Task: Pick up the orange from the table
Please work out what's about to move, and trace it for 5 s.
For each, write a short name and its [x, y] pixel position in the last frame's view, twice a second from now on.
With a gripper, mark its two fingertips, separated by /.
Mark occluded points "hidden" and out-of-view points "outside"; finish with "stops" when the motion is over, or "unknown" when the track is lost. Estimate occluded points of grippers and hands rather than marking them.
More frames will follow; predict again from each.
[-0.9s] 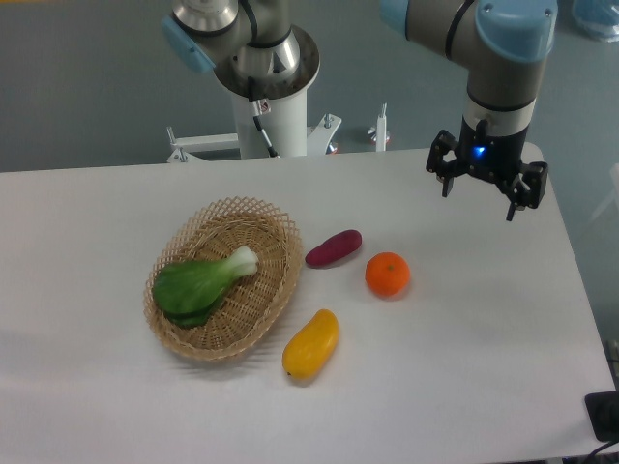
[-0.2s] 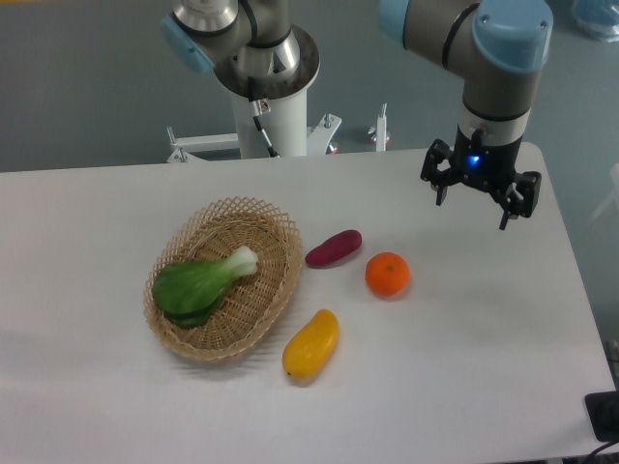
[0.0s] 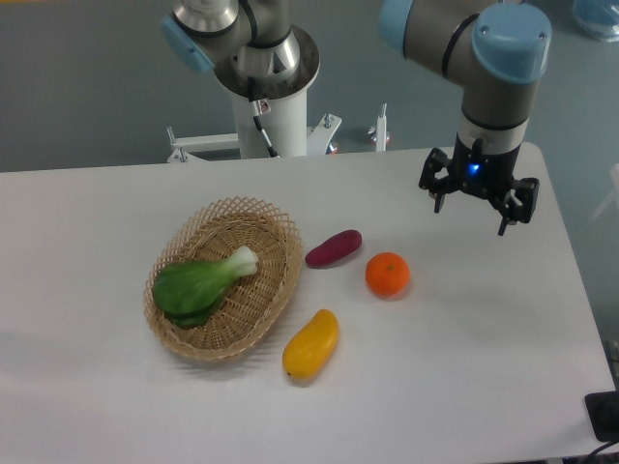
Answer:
orange: [388, 275] [388, 275] [388, 275] [388, 275] [388, 275] [388, 275] [390, 276] [393, 277] [411, 279] [432, 283] [451, 289]
gripper: [501, 231]/[443, 210] [466, 271]/[410, 256] [437, 280]/[385, 266] [417, 278]/[368, 263] [416, 283]/[368, 268] [414, 284]/[366, 269] [410, 285]/[370, 273] [409, 285]/[373, 273] [413, 286]/[377, 274] [450, 289]/[407, 279] [484, 294]/[432, 286]

